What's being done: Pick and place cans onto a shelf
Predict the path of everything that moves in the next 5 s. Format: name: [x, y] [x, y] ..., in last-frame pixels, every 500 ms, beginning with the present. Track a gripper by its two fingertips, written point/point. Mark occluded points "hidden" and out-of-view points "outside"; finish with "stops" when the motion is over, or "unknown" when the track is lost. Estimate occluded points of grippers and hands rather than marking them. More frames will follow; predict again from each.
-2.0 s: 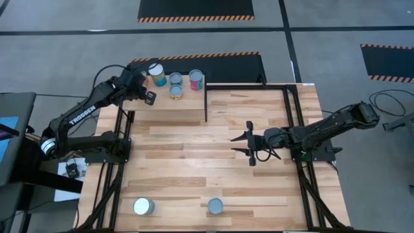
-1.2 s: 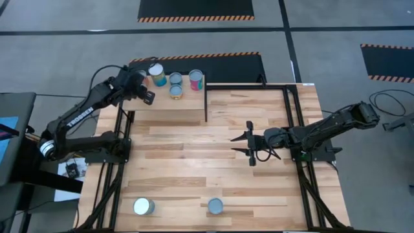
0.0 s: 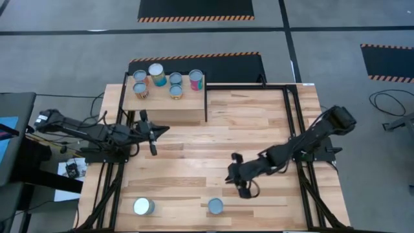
light teal can: [215, 206] [215, 206] [215, 206] [212, 210] [207, 211] [200, 209] [195, 208] [193, 209] [191, 209] [187, 207] [184, 207]
robot's right gripper: [226, 183]/[226, 180] [216, 200]/[215, 191] [212, 202]/[211, 195] [212, 198]/[211, 196] [213, 196]/[213, 196] [209, 204]/[208, 197] [201, 204]/[201, 196] [198, 203]/[197, 201] [198, 195]/[197, 194] [197, 199]/[196, 191] [189, 201]/[187, 195]

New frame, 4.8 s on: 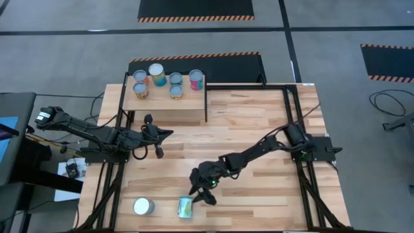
light teal can: [185, 207] [182, 208] [181, 202] [183, 183] [191, 133] [188, 135] [176, 174] [159, 202] [160, 203] [164, 203] [167, 203]
robot's left gripper: [174, 131]/[174, 131] [173, 132]/[173, 132] [173, 132]/[173, 132] [173, 131]/[173, 131] [168, 124]/[168, 124] [167, 124]/[167, 124] [168, 128]/[168, 128] [173, 138]/[173, 138] [171, 164]/[171, 165] [163, 182]/[162, 187] [166, 189]/[165, 193]
robot's right gripper: [192, 203]/[190, 195] [188, 203]/[187, 199] [187, 201]/[187, 200] [189, 183]/[189, 183] [202, 128]/[202, 128] [203, 99]/[203, 99] [206, 113]/[206, 113] [208, 141]/[208, 141] [212, 163]/[212, 162] stops

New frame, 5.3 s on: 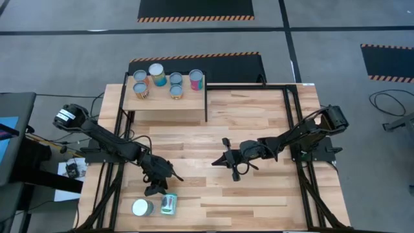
light teal can: [169, 203] [174, 203] [179, 203] [187, 197] [196, 191] [202, 186] [206, 180] [207, 176] [209, 172] [210, 169] [201, 157]
robot's left gripper: [167, 190]/[166, 194] [170, 191]/[167, 195] [172, 194]/[170, 198] [176, 191]/[176, 192] [182, 187]/[181, 189] [190, 171]/[189, 177] [192, 165]/[192, 172] [201, 167]/[200, 173] [204, 173]/[203, 177] [204, 174]/[204, 174] [188, 157]/[188, 157]
robot's right gripper: [212, 165]/[212, 165] [212, 165]/[212, 165] [212, 165]/[212, 165] [213, 166]/[213, 165] [212, 189]/[211, 189] [211, 197]/[211, 196] [212, 193]/[212, 192] [212, 189]/[212, 189] [212, 189]/[212, 189] [213, 190]/[212, 189] [221, 188]/[220, 187]

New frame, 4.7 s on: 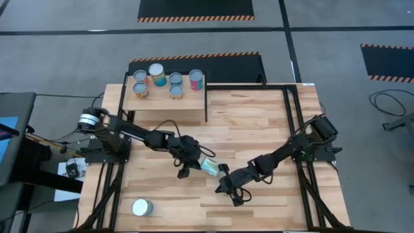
light teal can: [211, 167] [194, 151] [188, 150] [189, 152] [189, 153] [189, 153] [189, 153] [189, 153] [188, 149] [188, 144] [188, 139]
robot's left gripper: [201, 169]/[201, 169] [183, 150]/[183, 150] [176, 150]/[176, 150] [178, 148]/[178, 151] [181, 147]/[180, 151] [184, 158]/[184, 159] [176, 156]/[176, 156] [173, 152]/[173, 152] stops
robot's right gripper: [215, 193]/[215, 191] [220, 187]/[220, 186] [219, 186]/[219, 185] [219, 186]/[219, 185] [220, 184]/[219, 183] [212, 168]/[212, 167] [199, 159]/[198, 152] [191, 159]/[189, 151] [192, 156]/[191, 152] [192, 155]/[192, 154] [186, 144]/[186, 144]

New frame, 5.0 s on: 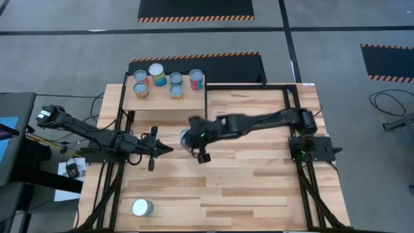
light teal can: [188, 139] [197, 96] stops
robot's left gripper: [173, 150]/[173, 150] [174, 150]/[174, 150] [174, 149]/[174, 149] [174, 149]/[174, 149] [174, 149]/[174, 149] [173, 152]/[173, 152] [173, 157]/[173, 157] [156, 186]/[156, 187] [145, 213]/[146, 220] [143, 208]/[145, 214] [144, 207]/[146, 214]
robot's right gripper: [186, 144]/[186, 144] [194, 98]/[194, 97] [191, 99]/[191, 98] [193, 98]/[193, 96] [192, 98]/[193, 92] [203, 108]/[203, 107] [220, 127]/[220, 126] [229, 139]/[229, 139] [229, 143]/[229, 143] stops

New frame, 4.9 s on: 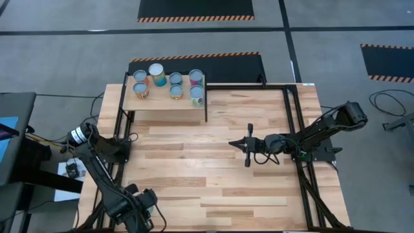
tall blue can with white lid: [142, 207] [143, 207] [143, 207] [158, 190] [180, 132] [177, 113] [169, 105] [161, 97] [157, 93] stops
robot's left gripper: [143, 208]/[146, 214] [144, 207]/[147, 213] [145, 209]/[146, 212] [160, 189]/[160, 189] [178, 133]/[178, 133] [175, 111]/[175, 111] [163, 94]/[163, 94] [155, 96]/[155, 96] [157, 92]/[157, 92] stops

